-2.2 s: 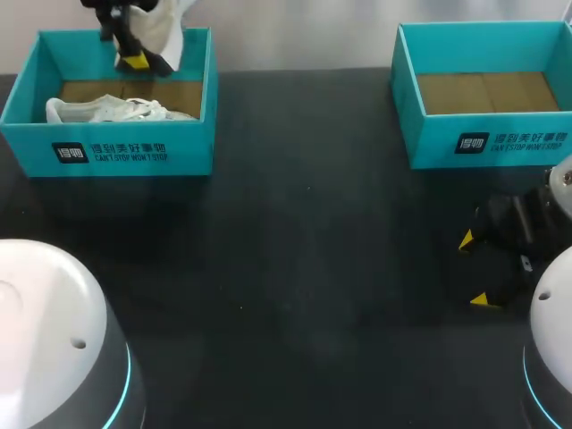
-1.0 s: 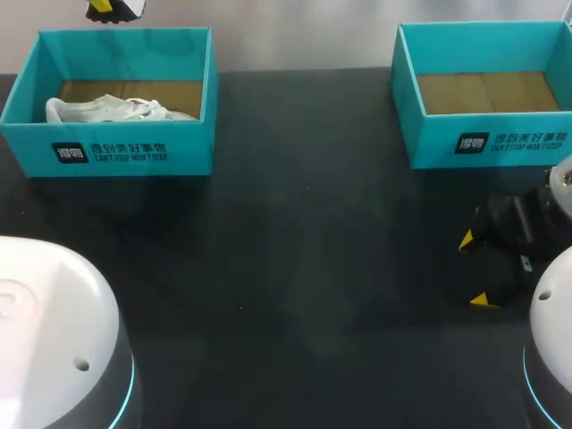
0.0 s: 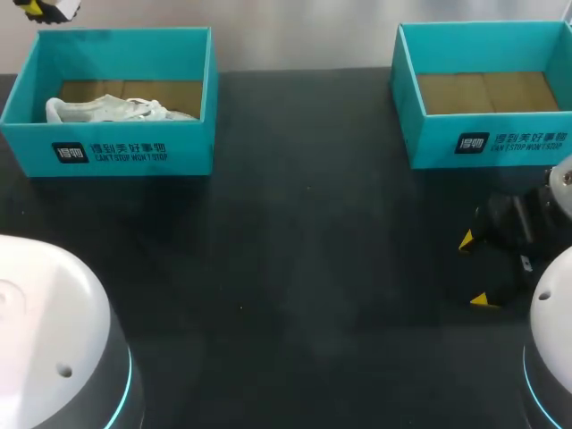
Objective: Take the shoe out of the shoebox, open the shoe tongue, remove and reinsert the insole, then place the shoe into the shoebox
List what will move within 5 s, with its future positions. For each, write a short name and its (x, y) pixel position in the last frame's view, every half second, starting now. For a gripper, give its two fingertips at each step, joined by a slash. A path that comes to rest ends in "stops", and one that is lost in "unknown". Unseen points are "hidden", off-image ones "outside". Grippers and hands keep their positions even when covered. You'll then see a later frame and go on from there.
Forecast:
beige sneaker: (58, 4) (44, 3) (50, 3) (72, 8) (85, 13) (86, 19) (93, 44) (100, 45) (109, 46) (117, 61) (122, 64)
robot's left gripper: (41, 12)/(38, 18) (19, 3)/(12, 9) (16, 3)/(8, 6) (7, 12)/outside (16, 33)/(7, 33) (16, 33)/(7, 34) (25, 50)/(16, 49) (36, 51)/(28, 50) (44, 52)/(35, 52) (51, 66)/(43, 66) (57, 72)/(49, 72)

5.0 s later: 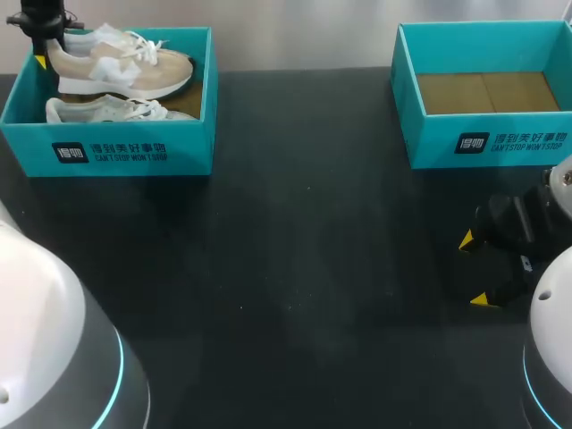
beige sneaker: (122, 64) (127, 68) (130, 73) (132, 78) (134, 81) stops
robot's left gripper: (57, 72)/(49, 72) (64, 71)/(56, 71) (66, 82)/(58, 81) (71, 88)/(63, 88) (78, 91)/(70, 91) (87, 91)/(60, 90) (86, 68)/(45, 68) (74, 68)/(31, 69) (62, 90)/(17, 92) (63, 99)/(17, 100) (73, 109)/(28, 110)

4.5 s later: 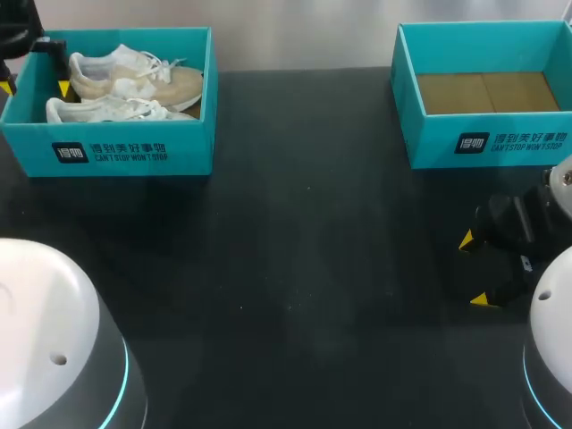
white sneaker with black logo: (122, 128) (122, 128) (122, 128) (122, 128) (122, 128) (122, 127) (121, 118) (114, 97) (102, 72) (88, 62) (95, 95)
robot's left gripper: (63, 99)/(17, 100) (73, 109)/(28, 110) (73, 119)/(29, 119) (80, 127)/(37, 128) (78, 135)/(42, 136) (67, 141)/(50, 141) (58, 137)/(49, 137) (44, 110)/(36, 110) (32, 82)/(23, 83) (6, 70)/outside (3, 104)/outside

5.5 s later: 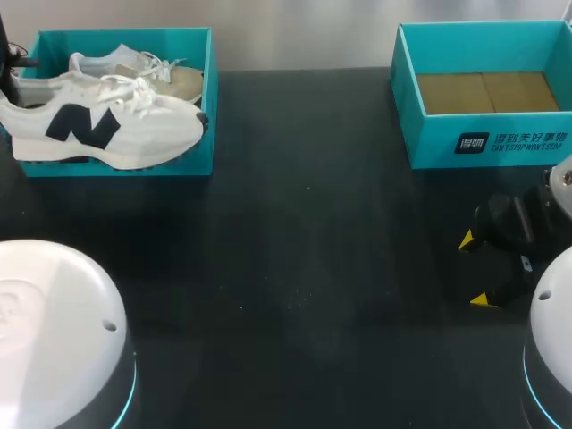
white sneaker with black logo: (103, 122) (122, 156) (171, 214) (203, 257) (217, 277) (241, 287) (266, 297) (282, 301) (287, 300) (285, 299) (283, 297)
robot's left gripper: (8, 127)/outside (28, 160)/(16, 160) (74, 215)/(62, 215) (105, 253)/(94, 253) (119, 270)/(108, 271) (148, 295)/(137, 296) (175, 294)/(165, 295) (197, 296)/(188, 296) (200, 297)/(191, 297) (201, 299)/(186, 300) (221, 286)/(170, 292)

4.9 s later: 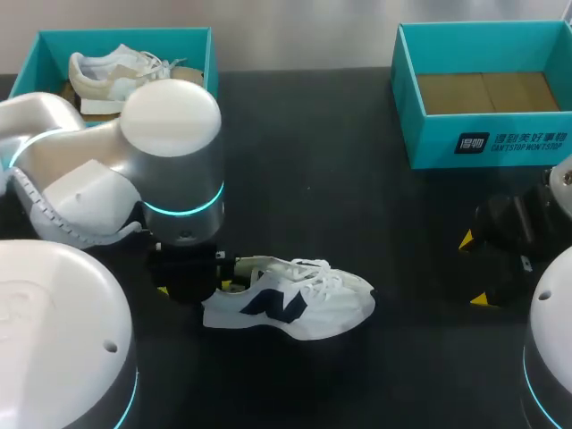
robot's left gripper: (218, 289)/(173, 294) (215, 271)/(161, 288) (174, 252)/(123, 288) (153, 248)/(105, 287) (144, 246)/(110, 295) (148, 240)/(126, 289) (138, 260)/(130, 304) (144, 273)/(137, 316) (169, 278)/(164, 319) (180, 278)/(175, 319) (198, 275)/(191, 314)

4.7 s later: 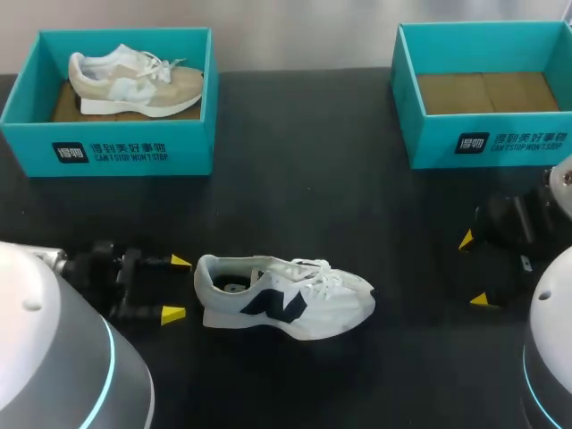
robot's left gripper: (190, 276)/(185, 315) (201, 275)/(194, 314) (209, 277)/(204, 317) (219, 277)/(215, 316) (231, 279)/(226, 317) (239, 282)/(235, 320) stops
robot's right gripper: (475, 306)/(464, 258) (475, 306)/(464, 258) (475, 306)/(464, 258) (475, 306)/(464, 258) (475, 306)/(464, 258) (475, 306)/(464, 258) (475, 306)/(464, 258) (475, 306)/(464, 258) (475, 306)/(464, 258) (440, 288)/(439, 241) (398, 270)/(415, 226)

